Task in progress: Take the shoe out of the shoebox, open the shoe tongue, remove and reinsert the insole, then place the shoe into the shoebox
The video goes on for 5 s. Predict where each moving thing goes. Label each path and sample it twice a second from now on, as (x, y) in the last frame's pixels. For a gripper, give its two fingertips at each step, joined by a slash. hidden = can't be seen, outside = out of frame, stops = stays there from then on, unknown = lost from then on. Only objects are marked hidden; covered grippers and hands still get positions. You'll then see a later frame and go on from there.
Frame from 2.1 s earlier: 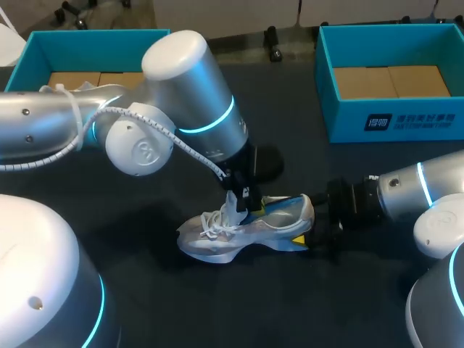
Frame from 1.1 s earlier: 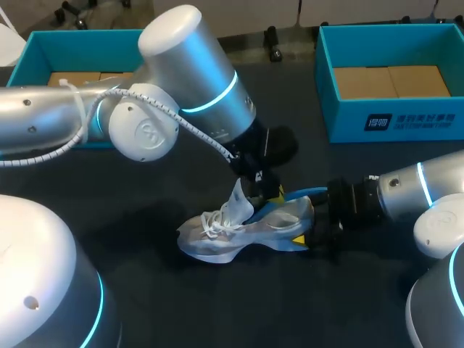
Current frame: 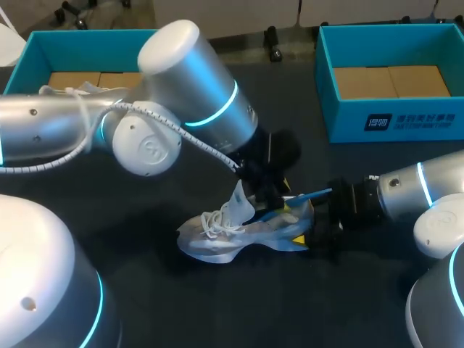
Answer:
blue insole: (271, 212) (271, 212) (271, 212) (272, 210) (277, 203) (286, 189) (297, 170) (307, 143) (320, 107) (327, 82) (328, 68)
robot's left gripper: (285, 193)/(286, 210) (288, 190)/(288, 212) (290, 192)/(292, 213) (290, 193)/(293, 210) (297, 198)/(297, 200) (301, 179)/(302, 180) (314, 160)/(314, 162) (323, 130)/(322, 132) (335, 91)/(335, 92) (345, 53)/(345, 54) (337, 40)/(337, 41)

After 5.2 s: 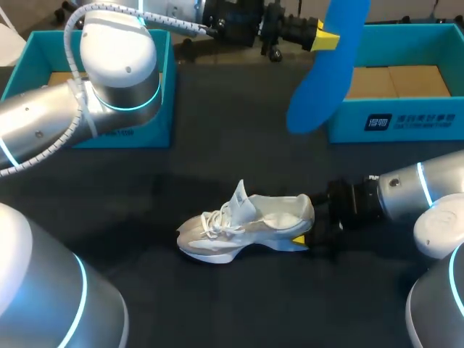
blue insole: (328, 62) (322, 68) (316, 77) (316, 98) (314, 118) (310, 131) (306, 127) stops
robot's left gripper: (337, 41)/(337, 42) (334, 42)/(334, 43) (319, 44)/(319, 44) (316, 51)/(316, 51) (317, 75)/(317, 74) (310, 87)/(310, 86) (305, 83)/(305, 83) stops
robot's right gripper: (292, 241)/(292, 214) (292, 241)/(292, 214) (292, 241)/(292, 214) (292, 241)/(292, 214) (292, 241)/(292, 214) (292, 241)/(292, 214) (292, 241)/(292, 214) (292, 241)/(292, 214) (292, 241)/(292, 214) (291, 244)/(291, 212) (302, 241)/(301, 208)

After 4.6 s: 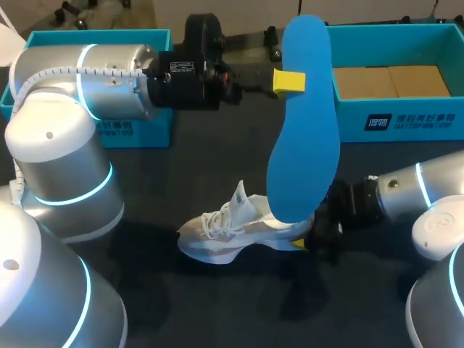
blue insole: (304, 125) (304, 125) (304, 125) (304, 125) (304, 125) (307, 111) (308, 103) (311, 106) stops
robot's left gripper: (305, 83)/(305, 82) (305, 83)/(305, 82) (305, 82)/(305, 82) (305, 82)/(305, 82) (305, 82)/(305, 82) (311, 68)/(311, 67) (313, 54)/(313, 53) (316, 59)/(316, 58) stops
robot's right gripper: (292, 244)/(292, 211) (304, 238)/(303, 205) (311, 230)/(311, 195) (313, 229)/(314, 193) (312, 230)/(315, 193) (312, 230)/(314, 193) (312, 229)/(314, 193) (314, 231)/(315, 193) (317, 226)/(315, 188) (313, 224)/(309, 187) (315, 226)/(312, 190)

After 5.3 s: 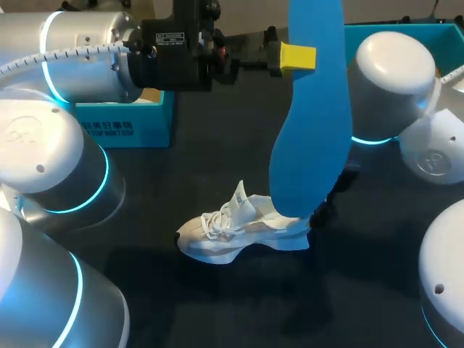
white and beige sneaker: (245, 229) (245, 229) (245, 229) (245, 229) (245, 229) (245, 229) (245, 229) (245, 230) (246, 224) (246, 216) (247, 209)
robot's right gripper: (312, 226)/(308, 189) (306, 225)/(302, 189) (305, 225)/(301, 189) (305, 225)/(301, 189) (299, 215)/(295, 180) (287, 214)/(280, 180) (277, 222)/(271, 190) (276, 215)/(274, 206) (275, 210)/(275, 208) (275, 195)/(276, 194) (281, 198)/(281, 197)

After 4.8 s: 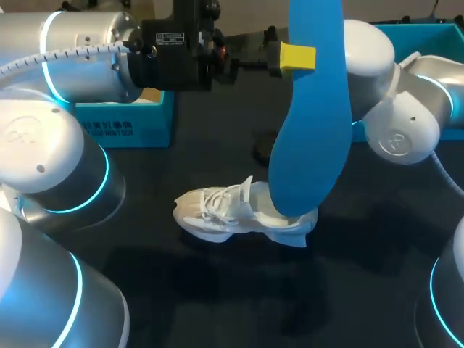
white and beige sneaker: (246, 212) (248, 203) (254, 193) (263, 184) (264, 183) (263, 191) (265, 203) (262, 207) stops
robot's right gripper: (280, 198)/(280, 197) (283, 198)/(283, 196) (286, 197)/(287, 196) (286, 199)/(288, 199) (286, 202)/(287, 202) (283, 215)/(285, 215) (285, 224)/(286, 225) (283, 230)/(285, 230) (268, 225)/(292, 228) (270, 208)/(306, 218) (279, 207)/(315, 218)

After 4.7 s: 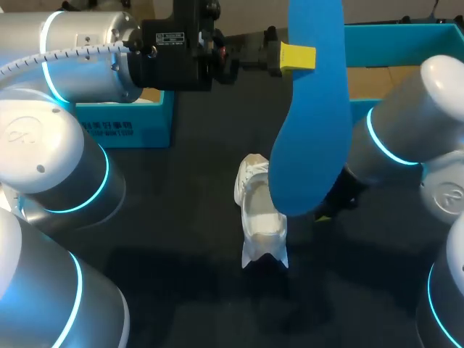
blue insole: (312, 108) (312, 108) (312, 108) (312, 108) (312, 108) (312, 108) (312, 108) (312, 108) (312, 106) (293, 87) (274, 73)
robot's left gripper: (316, 59)/(316, 58) (316, 59)/(316, 58) (316, 59)/(316, 58) (316, 59)/(316, 58) (316, 59)/(316, 58) (316, 59)/(316, 58) (316, 59)/(316, 58) (316, 59)/(316, 58) (316, 61)/(316, 60) (300, 67)/(300, 68) (269, 59)/(269, 61)
robot's right gripper: (276, 207)/(312, 217) (276, 200)/(310, 214) (310, 174)/(336, 197) (327, 163)/(347, 188) (329, 140)/(344, 168) (336, 118)/(341, 152) (336, 114)/(340, 148) (332, 97)/(330, 130) stops

